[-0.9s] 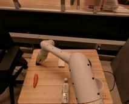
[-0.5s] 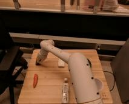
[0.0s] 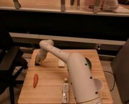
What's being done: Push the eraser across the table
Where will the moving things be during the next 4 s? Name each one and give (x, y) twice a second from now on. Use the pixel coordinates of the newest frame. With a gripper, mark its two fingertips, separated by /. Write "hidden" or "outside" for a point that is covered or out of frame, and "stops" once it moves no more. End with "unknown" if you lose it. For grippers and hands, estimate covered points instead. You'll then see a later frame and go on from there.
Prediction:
black eraser: (37, 61) (36, 61) (36, 61) (36, 61) (36, 61) (35, 61) (35, 62) (35, 62) (34, 63)
robot's right gripper: (39, 64)/(38, 64) (38, 64)/(37, 64) (38, 64)/(37, 64) (37, 64)/(37, 64) (37, 64)/(36, 64) (37, 65)/(36, 64) (37, 65)/(36, 65) (36, 65)/(35, 65) (36, 66)/(35, 66)

